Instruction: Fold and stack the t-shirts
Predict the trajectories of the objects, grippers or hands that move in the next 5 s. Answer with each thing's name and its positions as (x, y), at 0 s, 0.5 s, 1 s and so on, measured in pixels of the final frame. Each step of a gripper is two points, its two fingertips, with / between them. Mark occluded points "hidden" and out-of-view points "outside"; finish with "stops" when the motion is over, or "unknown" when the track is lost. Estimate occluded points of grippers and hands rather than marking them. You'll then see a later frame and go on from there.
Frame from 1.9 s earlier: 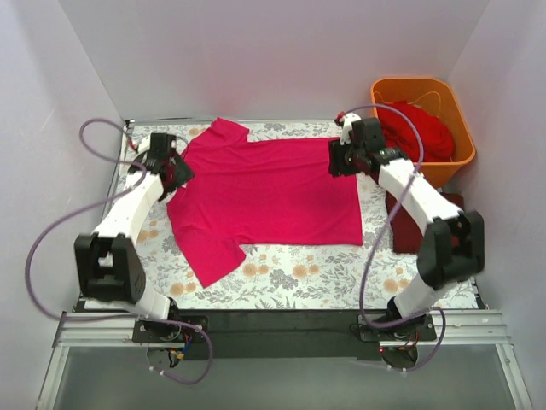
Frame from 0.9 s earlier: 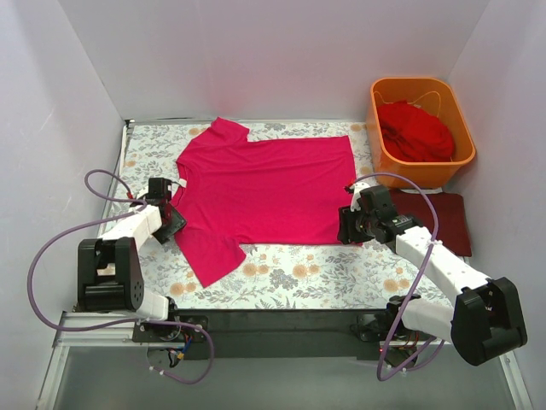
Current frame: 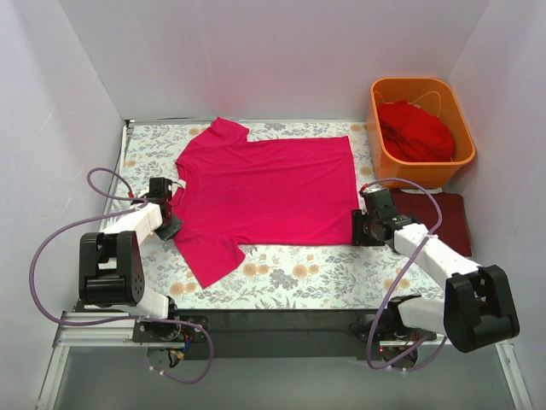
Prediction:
magenta t-shirt: (258, 196) (258, 196) (258, 196) (258, 196) (260, 201) (260, 192) (260, 186) stops
robot's left gripper: (172, 236)/(174, 235) (172, 236)/(174, 235) (172, 236)/(174, 235) (172, 236)/(174, 235) (171, 237)/(172, 236) (172, 216)/(173, 215) (175, 205)/(176, 204) (175, 199)/(176, 198) (176, 197)/(178, 195) (172, 200)/(181, 191) (160, 198)/(176, 182)
robot's right gripper: (353, 241)/(365, 241) (353, 245)/(365, 246) (356, 242)/(365, 243) (361, 242)/(361, 242) (367, 246)/(367, 246) (365, 220)/(365, 220) (365, 205)/(365, 205) (365, 201)/(365, 201) (364, 198)/(364, 198) (359, 198)/(365, 198) (349, 188)/(364, 188)

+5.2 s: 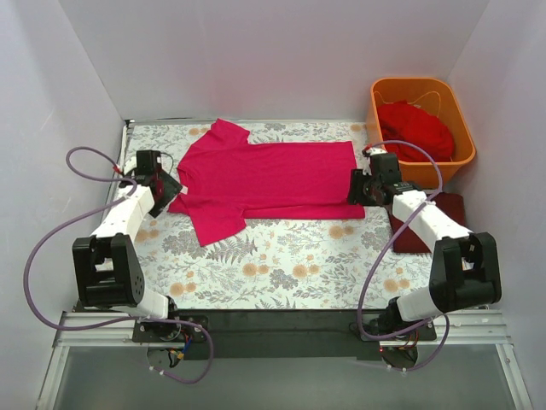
robot's left gripper: (161, 209)/(175, 193) (163, 220)/(172, 201) (171, 218)/(177, 203) (170, 218)/(176, 206) (171, 213)/(172, 210) (163, 214)/(164, 212) (161, 233)/(168, 223) (156, 234)/(171, 215) (191, 248)/(207, 238) (201, 249)/(202, 248) (209, 189)/(211, 188)
robot's right gripper: (349, 199)/(363, 200) (354, 211)/(365, 218) (357, 211)/(366, 219) (356, 209)/(364, 218) (359, 210)/(363, 215) (367, 217)/(367, 217) (368, 221)/(369, 222) (364, 217)/(373, 220) (326, 226)/(335, 224) (321, 232)/(330, 230) (319, 228)/(328, 226)

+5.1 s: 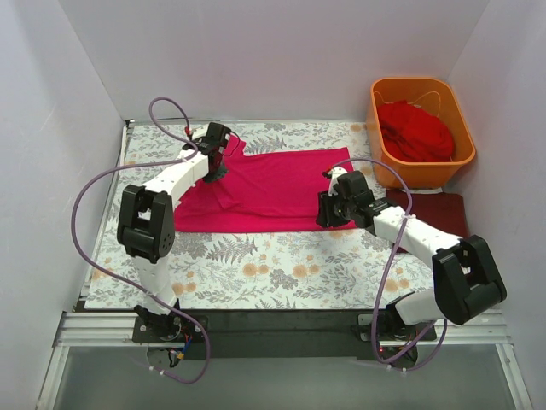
magenta t-shirt: (262, 188) (262, 188) (262, 188) (262, 188) (262, 188) (262, 188) (262, 188) (262, 188) (262, 188) (261, 190) (261, 199)
robot's left gripper: (212, 179)/(214, 179) (206, 181)/(208, 180) (202, 181)/(216, 172) (178, 193)/(193, 180) (175, 228)/(189, 218) (174, 230)/(187, 220) (174, 230)/(187, 220) (174, 230)/(187, 220) (174, 222)/(186, 213) (171, 234)/(181, 224) (167, 243)/(179, 227)
robot's right gripper: (317, 221)/(325, 219) (315, 217)/(323, 215) (321, 216)/(328, 214) (324, 214)/(328, 213) (321, 219)/(322, 219) (323, 213)/(325, 213) (330, 202)/(333, 202) (342, 186)/(348, 186) (349, 208)/(355, 208) (352, 221)/(357, 222) (349, 234)/(356, 235)

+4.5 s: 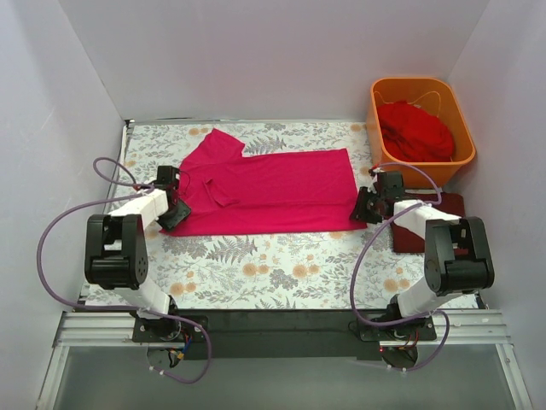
magenta t-shirt: (261, 190) (261, 198) (262, 207) (262, 215) (262, 215) (262, 215) (262, 214) (262, 215) (262, 215) (263, 216) (265, 219)
robot's left gripper: (173, 230)/(183, 220) (166, 251)/(178, 234) (180, 229)/(190, 218) (178, 245)/(187, 234) (177, 244)/(187, 234) (177, 244)/(187, 234) (176, 244)/(186, 234) (172, 246)/(185, 232) (169, 248)/(179, 235) (170, 257)/(179, 246) (172, 237)/(183, 226)
robot's right gripper: (351, 218)/(357, 219) (357, 240)/(364, 242) (253, 212)/(263, 202) (221, 226)/(230, 208) (217, 234)/(226, 216) (222, 228)/(232, 211) (237, 209)/(250, 195) (273, 198)/(289, 190) (332, 229)/(340, 228) (359, 243)/(366, 246) (342, 233)/(350, 234)

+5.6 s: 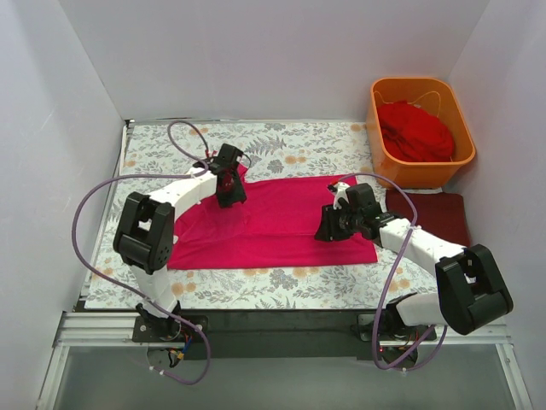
robot's left gripper: (232, 206)/(241, 202) (222, 200)/(231, 196) (208, 196)/(217, 192) (211, 198)/(214, 196) (214, 195)/(216, 194) (211, 188)/(225, 183) (173, 184)/(189, 173) (174, 191)/(191, 181) (175, 191)/(191, 181) (174, 183)/(190, 174) (179, 190)/(192, 184)
robot's right gripper: (315, 237)/(323, 235) (316, 239)/(323, 237) (316, 240)/(323, 239) (316, 241)/(323, 239) (315, 242)/(323, 240) (319, 231)/(328, 228) (343, 187)/(352, 185) (348, 180)/(357, 177) (345, 176)/(353, 173) (348, 174)/(348, 174) (347, 175)/(347, 175)

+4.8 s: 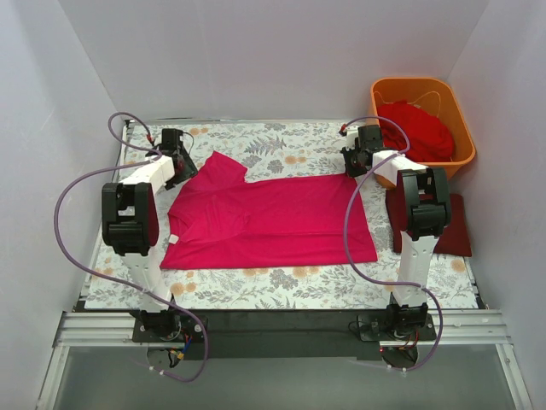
magenta t-shirt: (265, 220) (265, 220) (265, 219) (265, 217) (266, 217) (265, 224) (265, 228) (265, 231) stops
robot's left gripper: (175, 185)/(191, 177) (178, 190)/(189, 185) (183, 186)/(185, 185) (184, 184)/(186, 184) (181, 184)/(182, 183) (177, 190)/(179, 189) (177, 200)/(178, 199) (177, 214)/(179, 214) (175, 221)/(177, 220) (169, 223)/(180, 216) (176, 192)/(193, 182)
robot's right gripper: (348, 174)/(348, 174) (347, 175)/(347, 175) (348, 175)/(348, 175) (349, 173)/(349, 173) (354, 173)/(354, 173) (358, 184)/(358, 184) (362, 194)/(362, 194) (365, 207)/(365, 207) (364, 209)/(364, 209) (357, 212)/(364, 212) (334, 200)/(346, 198)

